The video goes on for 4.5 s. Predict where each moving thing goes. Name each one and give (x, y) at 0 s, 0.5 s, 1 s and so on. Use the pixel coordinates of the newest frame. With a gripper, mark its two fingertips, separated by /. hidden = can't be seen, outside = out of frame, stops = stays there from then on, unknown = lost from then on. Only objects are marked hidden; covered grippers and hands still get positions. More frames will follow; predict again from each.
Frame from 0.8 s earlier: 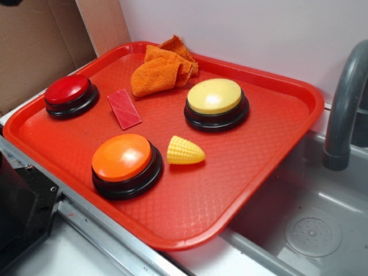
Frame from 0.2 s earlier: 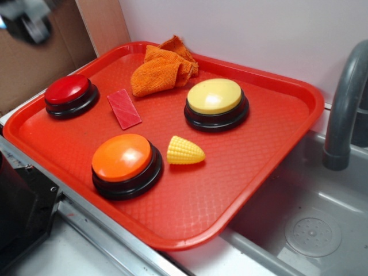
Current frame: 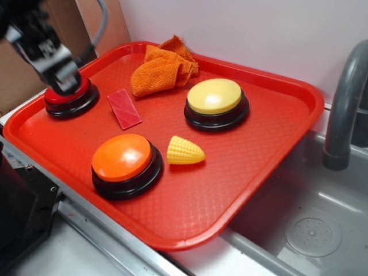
robot's right gripper: (46, 64)/(71, 86) (108, 118)/(130, 144) (117, 143)/(139, 168) (107, 149)/(132, 177) (107, 148)/(134, 177) (113, 156)/(140, 183) (98, 139)/(125, 169) (87, 115)/(115, 146) (84, 107)/(112, 134) (75, 103)/(103, 127)

